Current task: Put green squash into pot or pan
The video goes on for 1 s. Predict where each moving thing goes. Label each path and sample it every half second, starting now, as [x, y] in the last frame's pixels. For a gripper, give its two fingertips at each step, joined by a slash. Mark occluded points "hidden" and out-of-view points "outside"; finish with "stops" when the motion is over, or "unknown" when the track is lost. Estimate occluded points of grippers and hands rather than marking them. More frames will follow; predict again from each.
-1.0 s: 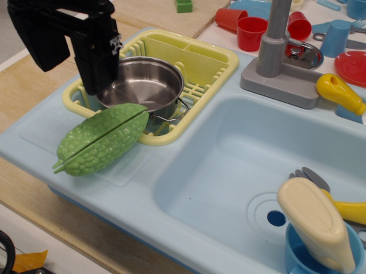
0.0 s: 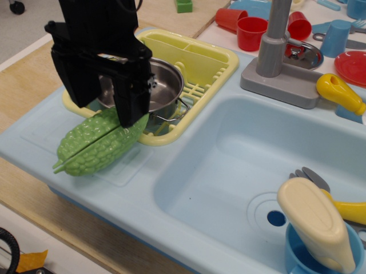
green bumpy squash: [102, 140] [100, 142] [101, 122]
black robot gripper: [90, 101]/[127, 124] [87, 128]/[125, 151] [89, 114]/[127, 138]

